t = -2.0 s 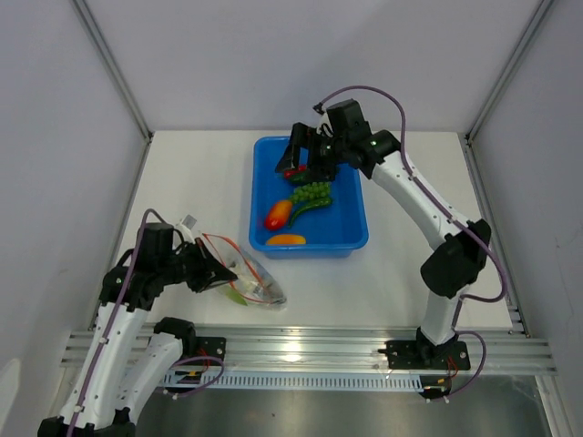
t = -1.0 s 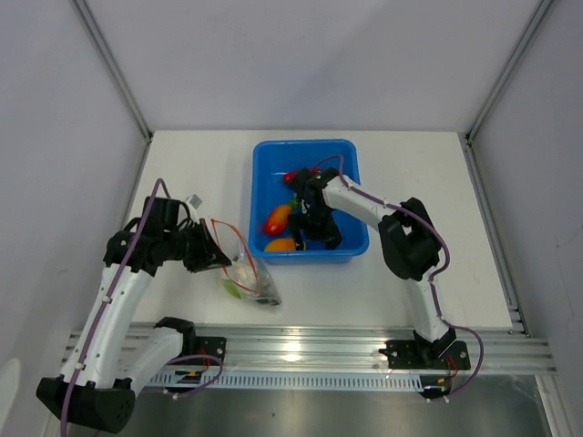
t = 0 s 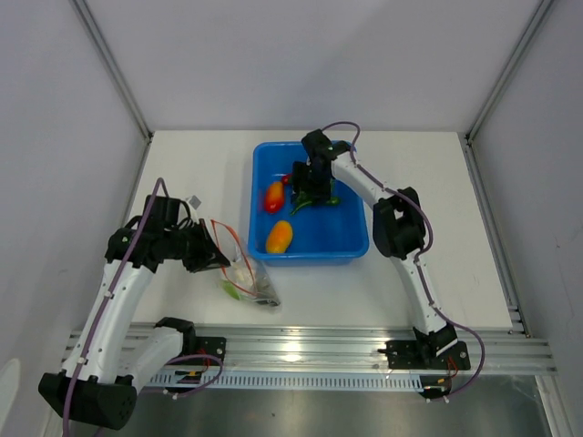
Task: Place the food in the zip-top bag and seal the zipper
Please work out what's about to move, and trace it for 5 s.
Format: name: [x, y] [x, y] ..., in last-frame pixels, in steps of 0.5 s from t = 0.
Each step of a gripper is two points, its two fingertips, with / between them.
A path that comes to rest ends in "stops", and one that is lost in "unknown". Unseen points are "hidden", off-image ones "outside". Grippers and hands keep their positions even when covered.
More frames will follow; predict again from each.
yellow-orange mango: [279, 237] [274, 239] [283, 240] [281, 233] [274, 210] [247, 223] [242, 242] [245, 253] [236, 256] [230, 258] [230, 257]
robot's right gripper: [292, 203]/[311, 206] [272, 240]/[292, 240] [274, 245]/[295, 244] [274, 238]/[289, 236] [269, 212]/[285, 209] [241, 228]/[254, 220] [237, 254]/[251, 247] [241, 259]/[257, 249] [243, 260]/[262, 246] [259, 253]/[273, 244] [264, 257]/[264, 257]

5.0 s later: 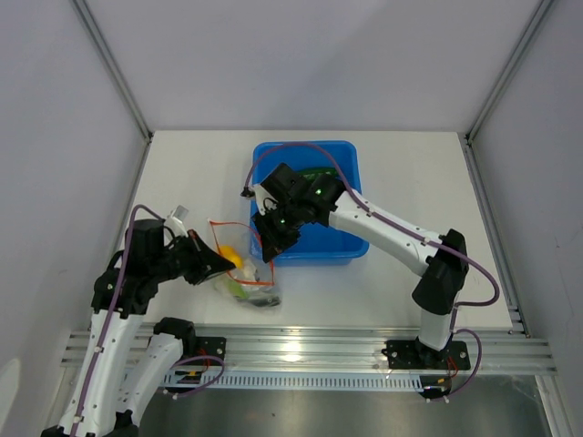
clear zip-top bag with orange zipper: [244, 267] [235, 260] [236, 268] [230, 276] [228, 278] [229, 279] [232, 283] stops
yellow-orange mango: [230, 258] [230, 250] [223, 254] [212, 260] [209, 261] [208, 264] [208, 268] stops
green grape bunch: hidden hidden hidden [312, 191] [312, 191] [312, 191] [312, 191] [310, 192] [304, 194] [303, 191] [291, 180]
dark green cucumber: [314, 174] [314, 174] [314, 174] hidden [314, 174] [314, 174] [314, 174] [312, 175] [309, 176] [306, 176] [307, 184]
robot's left gripper: [234, 265]/[234, 265] [217, 265]/[217, 265] [218, 267]/[218, 267] [222, 274]/[222, 274] [223, 275]/[223, 275] [224, 277]/[224, 277] [227, 279]/[227, 279] [229, 275]/[229, 275] stops
robot's right gripper: [265, 260]/[266, 259] [259, 240]/[259, 240] [253, 241]/[253, 241] [242, 226]/[268, 211] [297, 153]/[323, 165] [308, 165]/[329, 182] [320, 172]/[335, 183] [319, 179]/[333, 188] [318, 186]/[328, 192] [320, 188]/[321, 189] [300, 163]/[301, 163]

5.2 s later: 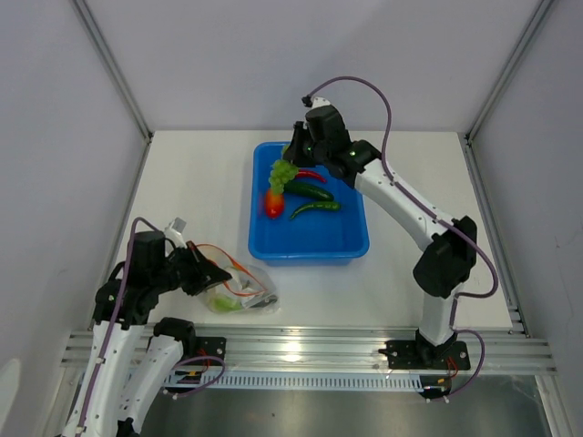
clear zip-top bag with orange zipper: [233, 281] [235, 275] [237, 269] [237, 269] [237, 270] [237, 270] [237, 270] [237, 268] [235, 266] [229, 261] [234, 271]
yellow-orange mango: [207, 269] [211, 262] [217, 254] [217, 254] [217, 255] [217, 255] [216, 255] [215, 257] [213, 256] [207, 253] [213, 258]
green grape bunch: [282, 172] [265, 198] [247, 228] [245, 247] [245, 258] [244, 266] [243, 263] [243, 258] [241, 256] [235, 251] [243, 266]
robot's left gripper: [230, 275]/[230, 275] [230, 273]/[230, 273] [228, 266]/[228, 266] [228, 266]/[228, 266] [228, 266]/[228, 266] [228, 266]/[228, 266] [227, 267]/[227, 267] [227, 267]/[227, 267] [227, 267]/[227, 267] [210, 266]/[210, 266] [219, 269]/[219, 269]
robot's right gripper: [288, 156]/[289, 156] [260, 178]/[261, 178] [241, 212]/[242, 211] [235, 243]/[236, 242] [234, 257]/[239, 250] [232, 270]/[249, 241] [238, 246]/[259, 222] [246, 247]/[261, 233] [250, 256]/[254, 251] [248, 242]/[248, 242] [258, 256]/[258, 256]

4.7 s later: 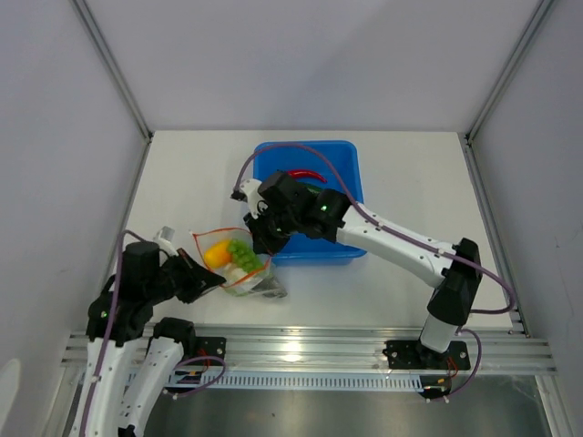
clear zip-top bag with orange zipper: [238, 264] [230, 277] [228, 281] [231, 279] [236, 278] stops
yellow-orange mango: [219, 254] [209, 261] [210, 262] [218, 257] [224, 255] stops
green grape bunch: [244, 256] [243, 273] [243, 279] [246, 276] [250, 276] [251, 279] stops
dark green cucumber: [308, 190] [308, 190] hidden hidden [308, 190] [308, 190] [305, 192] [308, 183] [284, 190] [247, 215] [246, 244]
green chili pepper: hidden hidden hidden [315, 207] [315, 207] [315, 207] [315, 210] [305, 230] [298, 242] stops
robot's left gripper: [223, 279]/[223, 279] [215, 260]/[215, 260] [220, 269]/[220, 269] [221, 256]/[221, 256] [226, 257]/[226, 257] [229, 262]/[229, 262] [229, 265]/[229, 265] [231, 265]/[231, 265] [231, 265]/[231, 265] [230, 269]/[230, 269] [229, 273]/[229, 273]
robot's right gripper: [255, 250]/[255, 250] [249, 245]/[249, 245] [243, 251]/[253, 241] [260, 182]/[290, 175] [299, 174]/[325, 181] [297, 188]/[322, 183] [300, 201]/[319, 193] [305, 200]/[314, 196] [293, 173]/[304, 169] [249, 224]/[257, 221] [256, 261]/[266, 257]

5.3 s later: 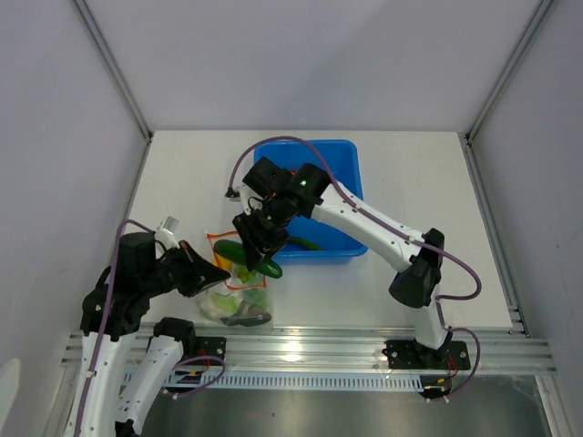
clear zip-top bag with orange zipper: [236, 283] [235, 284] [235, 285] [235, 284] [235, 284] [240, 277] [242, 274] [236, 279] [247, 271] [246, 284] [246, 285]
green grape bunch: [251, 282] [251, 283] [251, 284] [251, 284] [251, 283] [258, 277] [260, 278] [253, 288] [270, 284] stops
dark green cucumber: [248, 259] [239, 261] [236, 268] [234, 270] [234, 271] [238, 276] [241, 283] [237, 286] [244, 273] [242, 284] [242, 285]
robot's left gripper: [229, 274]/[229, 274] [229, 275]/[229, 275] [229, 278]/[229, 278] [229, 278]/[229, 278] [229, 278]/[229, 278] [217, 268]/[217, 268] [228, 279]/[228, 279] [229, 288]/[229, 288] [225, 268]/[225, 268] [230, 278]/[230, 278] [228, 278]/[228, 278]
robot's right gripper: [251, 268]/[261, 262] [239, 271]/[249, 265] [222, 263]/[243, 256] [246, 251]/[265, 243] [262, 261]/[263, 260] [248, 244]/[248, 244] [259, 265]/[259, 265] [256, 262]/[256, 262] [249, 248]/[250, 247] [245, 236]/[256, 230] [264, 186]/[291, 186]

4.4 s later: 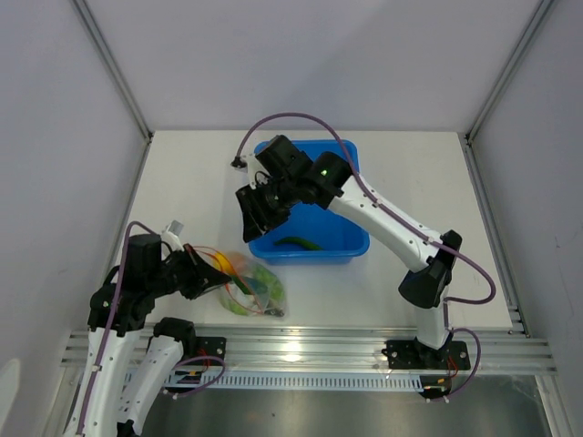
clear zip-top bag with orange zipper: [246, 284] [246, 285] [246, 285] [246, 285] [246, 285] [246, 285] [247, 284] [248, 286] [248, 287] [248, 286] [250, 272]
yellow-orange mango: [228, 264] [228, 264] [228, 264] [227, 264] [227, 265] [227, 265] [228, 264] [228, 265] [228, 266] [228, 265] [236, 255]
dark green cucumber: [242, 284] [242, 285] [241, 285] [241, 286] [241, 286] [242, 286] [243, 285] [244, 288] [244, 289] [244, 287] [247, 272]
red-orange mango: hidden hidden [274, 200] [275, 200] [276, 198] [278, 196] [281, 194] [280, 193] [279, 191] [285, 185] [275, 190]
robot's right gripper: [246, 239]/[255, 234] [262, 188]/[289, 187] [275, 197]/[298, 203] [270, 200]/[286, 205] [272, 203]/[283, 207] [291, 204]/[293, 204] [281, 201]/[301, 209] [271, 191]/[289, 205] [273, 192]/[283, 200] [284, 195]/[296, 199] [272, 199]/[285, 196]

